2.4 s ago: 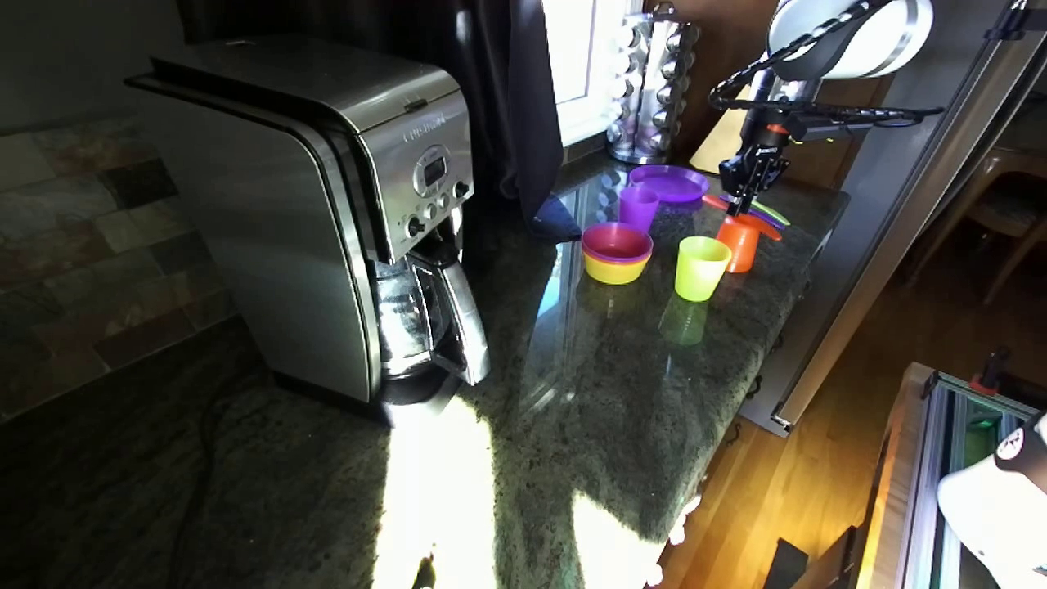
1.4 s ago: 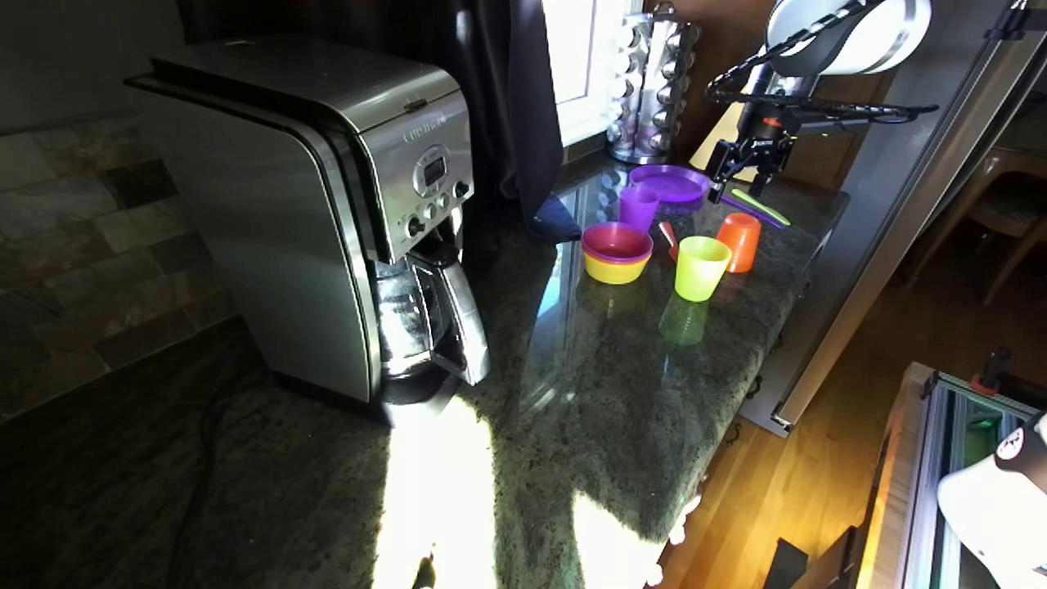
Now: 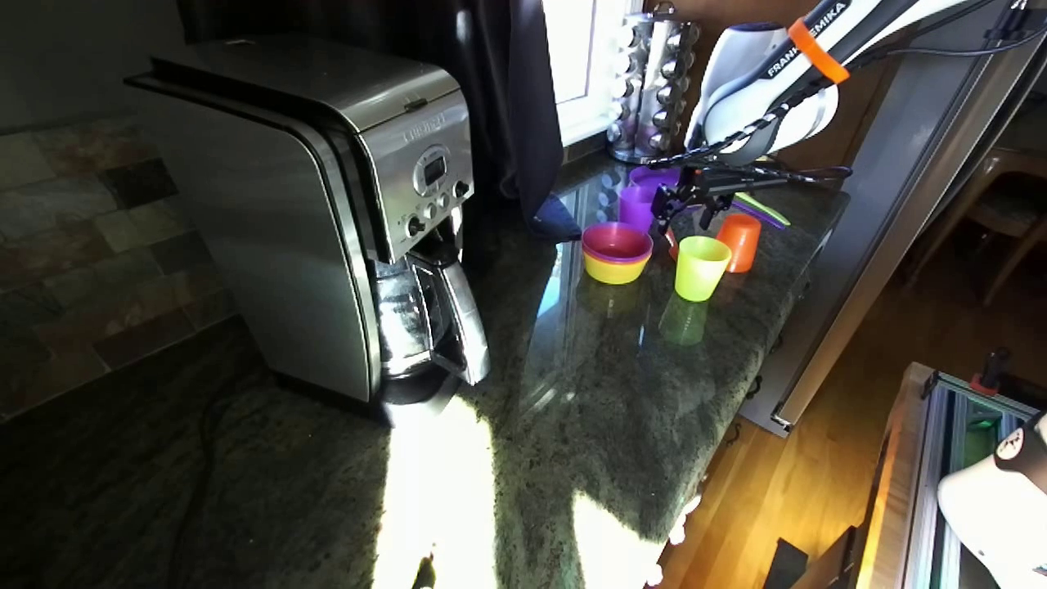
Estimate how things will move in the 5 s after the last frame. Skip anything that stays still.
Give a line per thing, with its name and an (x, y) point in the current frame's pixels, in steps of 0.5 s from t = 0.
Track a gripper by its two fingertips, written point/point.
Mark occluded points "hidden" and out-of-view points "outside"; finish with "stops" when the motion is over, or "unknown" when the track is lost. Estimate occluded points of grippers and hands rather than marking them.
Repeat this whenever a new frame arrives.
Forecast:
gripper: (701, 227)/(663, 233) (682, 236)/(666, 239) (673, 227)/(670, 227) (683, 216)/(683, 216) (698, 219)/(676, 222) (704, 223)/(664, 231) (685, 235)/(667, 238) (680, 229)/(679, 229) (698, 212)/(689, 213) (703, 214)/(670, 220) (693, 227)/(674, 231)

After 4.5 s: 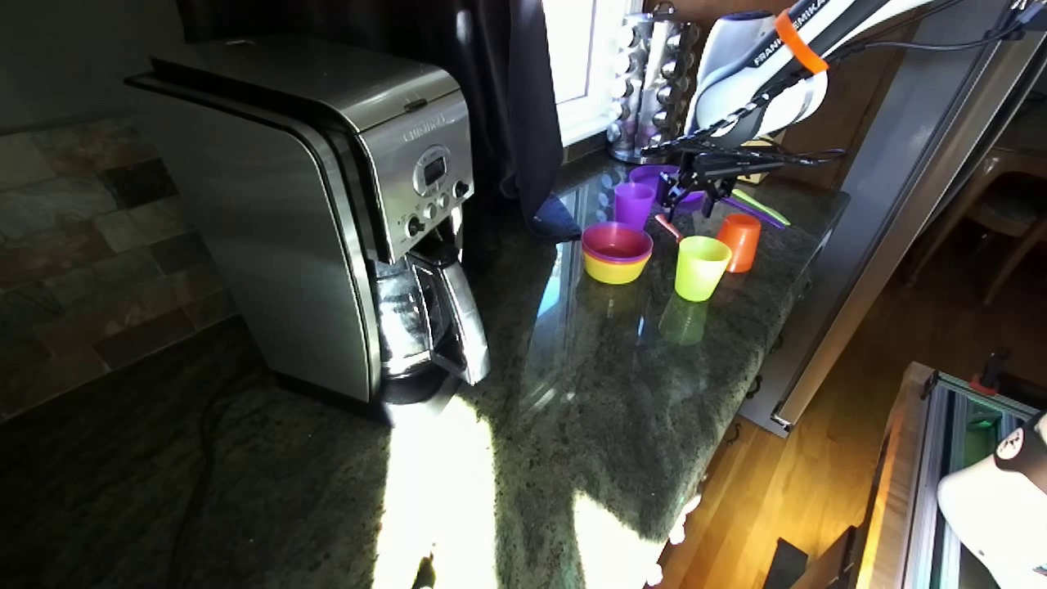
orange plastic knife: (676, 234) (676, 234) (676, 234) (676, 234) (679, 230) (689, 216) (706, 193) (729, 183) (745, 195) (753, 214) (756, 218)
gripper: (703, 215)/(669, 220) (692, 228)/(674, 231) (694, 229)/(671, 233) (684, 233)/(675, 234) (683, 233)/(677, 234) (692, 213)/(686, 214) (703, 186)/(697, 186) (729, 176)/(722, 176) (748, 193)/(741, 194) (752, 212)/(744, 212) (753, 210)/(745, 211)

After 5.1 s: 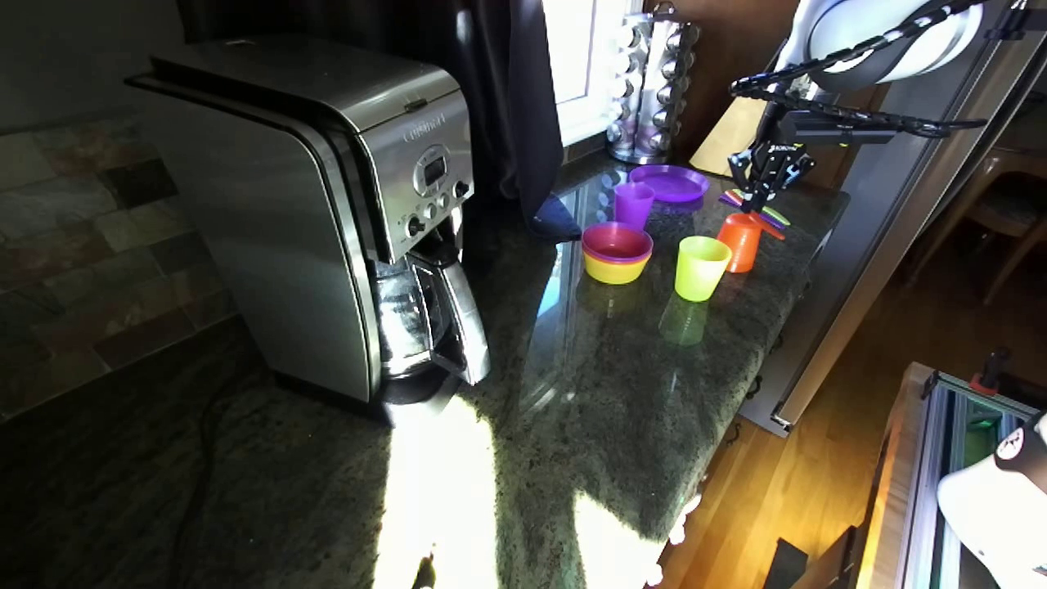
gripper: (754, 210)/(746, 211) (752, 206)/(744, 206) (752, 207)/(745, 208) (751, 210)/(743, 211) (750, 213)/(742, 213) (749, 214)/(741, 214) (749, 214)/(741, 214) (753, 211)/(733, 212) (766, 203)/(720, 205) (793, 177)/(751, 187) (815, 152)/(783, 166)

